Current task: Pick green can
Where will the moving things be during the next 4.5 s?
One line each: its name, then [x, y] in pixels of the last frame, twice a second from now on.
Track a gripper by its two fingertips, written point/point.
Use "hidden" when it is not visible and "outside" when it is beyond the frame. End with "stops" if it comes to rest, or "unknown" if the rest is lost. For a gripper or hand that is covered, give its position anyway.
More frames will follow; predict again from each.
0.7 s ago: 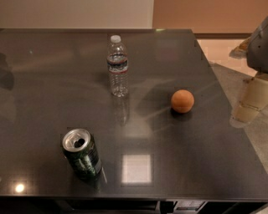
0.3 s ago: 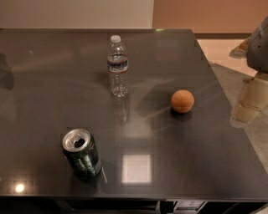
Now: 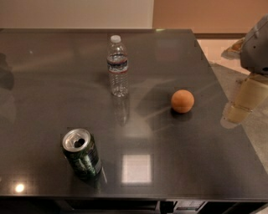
green soda can: [82, 154] [82, 154] [82, 154] [82, 154] [82, 154] [82, 154] [82, 154] [82, 152] [87, 145] [96, 130]
robot gripper with beige fingers: [222, 55]/[227, 125] [193, 58]/[194, 128] [161, 67]/[164, 139] [131, 79]/[136, 155] [109, 92]/[114, 172] [89, 100]/[93, 184] [77, 104]/[78, 187] [70, 122]/[70, 171] [74, 121]/[73, 156] [83, 105]/[82, 137]

